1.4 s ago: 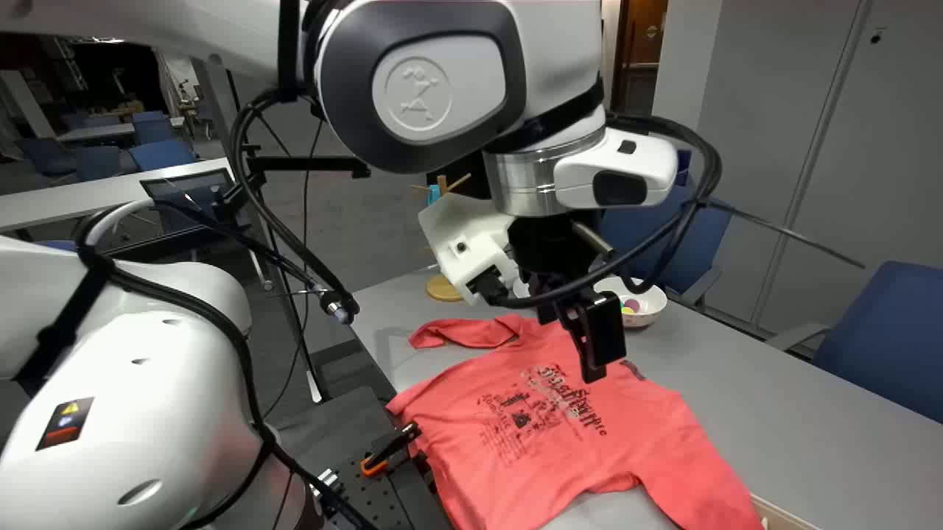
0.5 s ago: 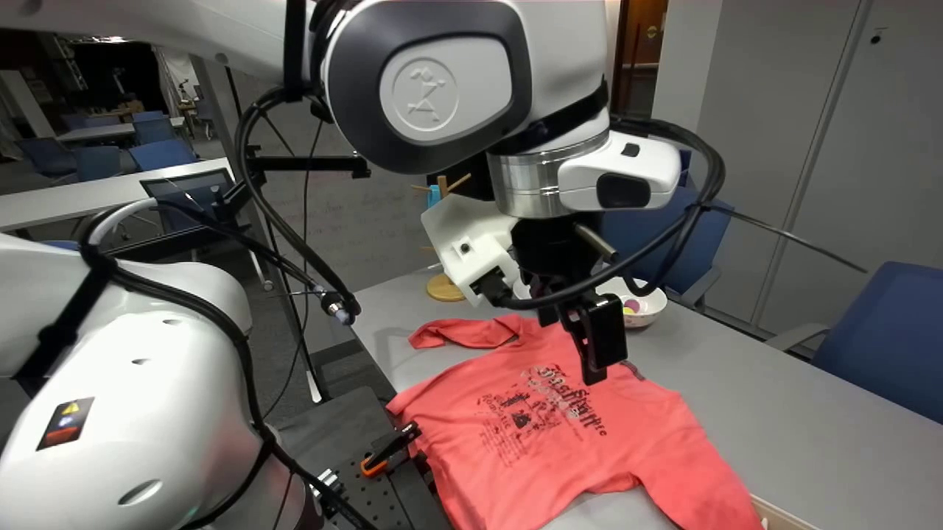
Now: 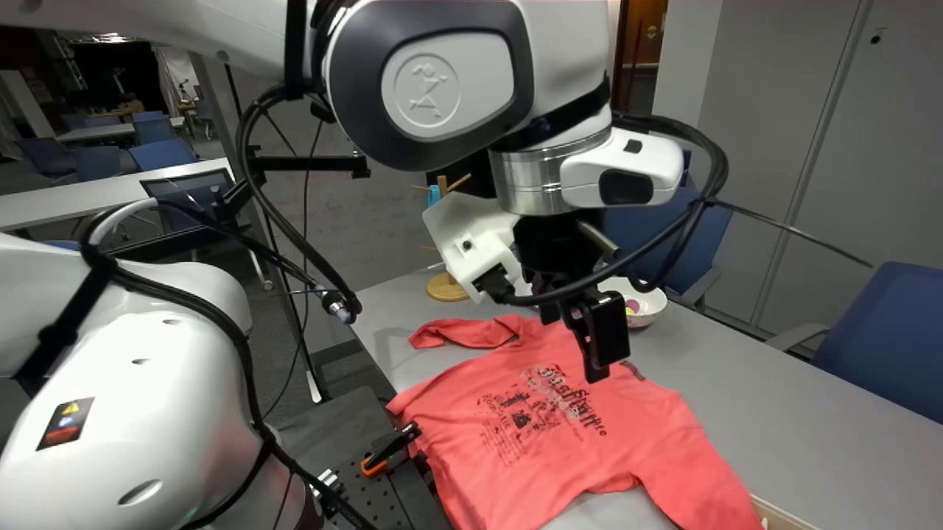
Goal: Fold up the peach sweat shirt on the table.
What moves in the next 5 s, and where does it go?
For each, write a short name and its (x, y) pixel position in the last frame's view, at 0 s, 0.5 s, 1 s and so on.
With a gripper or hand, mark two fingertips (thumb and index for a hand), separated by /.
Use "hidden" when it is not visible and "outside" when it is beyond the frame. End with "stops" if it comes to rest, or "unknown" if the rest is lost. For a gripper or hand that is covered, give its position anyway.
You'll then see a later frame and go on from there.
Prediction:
human hand: outside outside outside outside outside outside outside outside (3, 395)/(22, 389) (4, 411)/(30, 401) (6, 409)/(38, 410)
gripper: (598, 375)/(555, 324) (596, 351)/(552, 308) (598, 332)/(555, 298) (590, 330)/(548, 298) (552, 317)/(515, 292) (556, 341)/(523, 313) (556, 347)/(523, 319) (569, 359)/(536, 332) (576, 384)/(543, 357) (582, 398)/(550, 371) (580, 417)/(549, 389)

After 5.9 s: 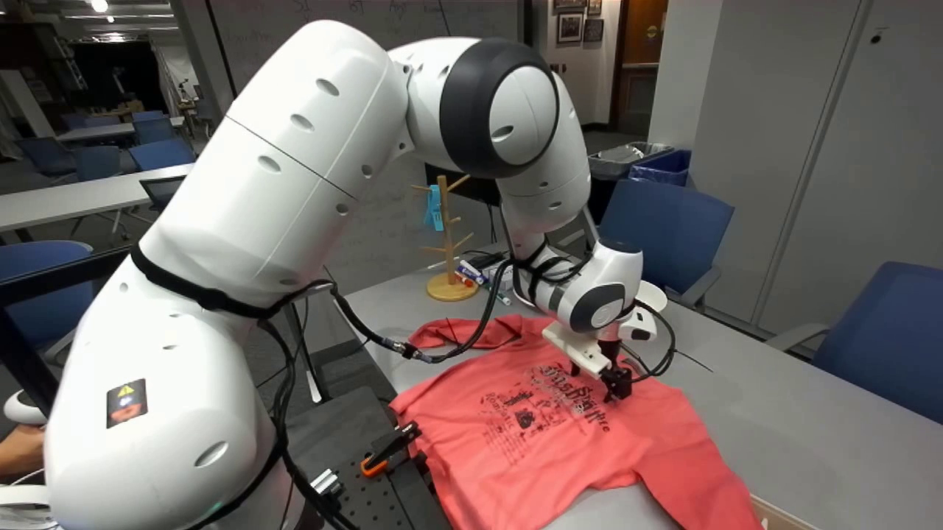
peach sweatshirt: (570, 423) (572, 423) (572, 423) (572, 422) (574, 421) (580, 418) (590, 413) (594, 411) (591, 413) (583, 416) (581, 417)
human hand: (25, 427)/(49, 437) outside outside outside outside (29, 413)/(57, 429) (29, 430)/(58, 438) (13, 425)/(45, 430) (3, 420)/(24, 414) outside outside
gripper: (607, 401)/(576, 376) (607, 401)/(576, 376) (585, 396)/(553, 373) (570, 414)/(542, 388) (576, 424)/(550, 397) (587, 417)/(561, 390) (610, 405)/(583, 380) (613, 414)/(587, 387) (608, 417)/(582, 390) (588, 415)/(563, 387) (581, 384)/(555, 358)

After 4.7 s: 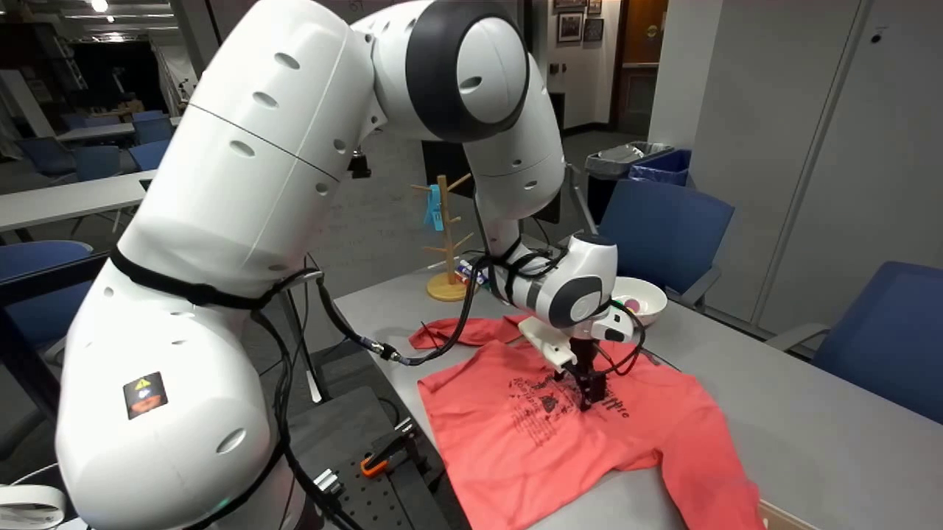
gripper: (584, 408)/(559, 380) (584, 369)/(557, 343) (606, 360)/(581, 328) (606, 367)/(583, 333) (619, 379)/(607, 344) (661, 433)/(663, 393) (702, 493)/(714, 448) outside/(737, 510) outside outside outside

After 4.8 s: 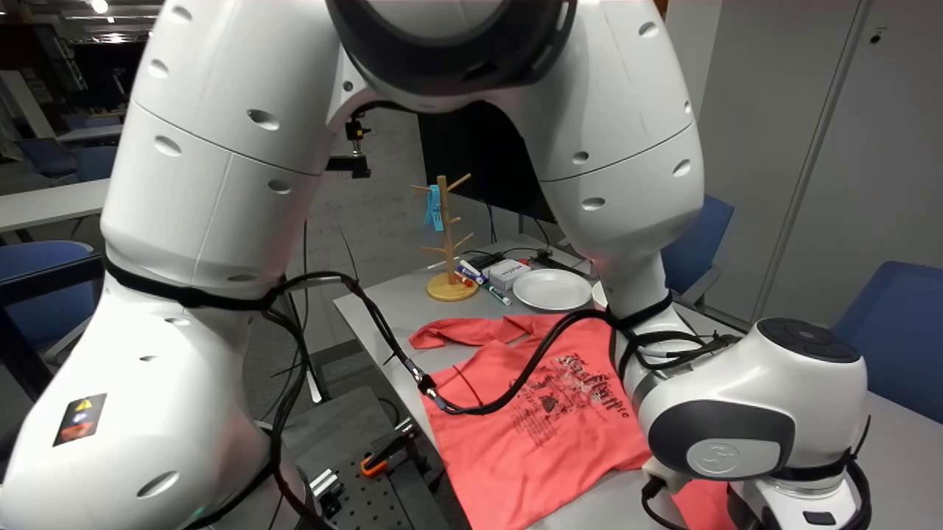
peach sweatshirt: (581, 417) (581, 417) (581, 417) (581, 417) (581, 417) (582, 417) (583, 417) (585, 417) (576, 413) (564, 407) (559, 405)
gripper: outside outside outside outside outside outside outside (790, 507)/(791, 505) (706, 412)/(706, 411) (642, 367)/(642, 365) (597, 339)/(597, 338)

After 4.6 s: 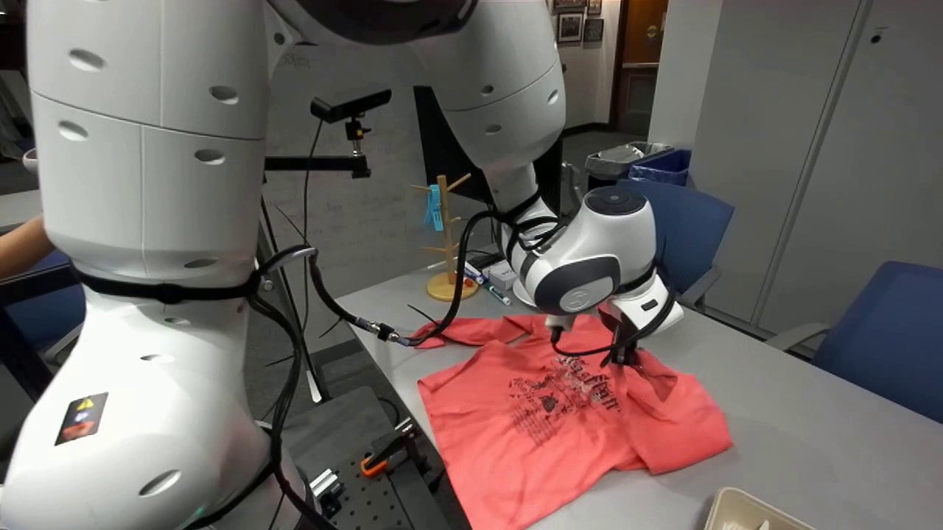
gripper: (630, 361)/(630, 359) (592, 334)/(592, 333) (580, 319)/(580, 318) (574, 328)/(575, 320) (565, 354)/(571, 323) (565, 361)/(572, 324) (562, 360)/(568, 321) (527, 322)/(518, 288) (507, 317)/(490, 287) (499, 319)/(475, 294) (480, 317)/(450, 296)

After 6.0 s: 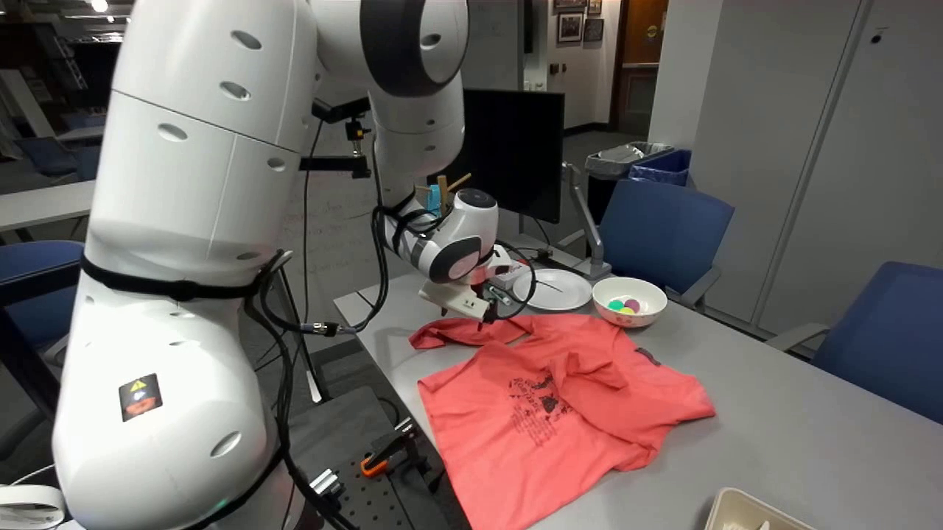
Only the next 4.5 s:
gripper: (479, 327)/(446, 313) (472, 329)/(439, 320) (467, 337)/(435, 331) (463, 337)/(437, 332) (455, 335)/(449, 334) (457, 319)/(457, 319) (500, 263)/(499, 262) (582, 252)/(581, 252) (634, 288)/(633, 288) (626, 327)/(607, 318)

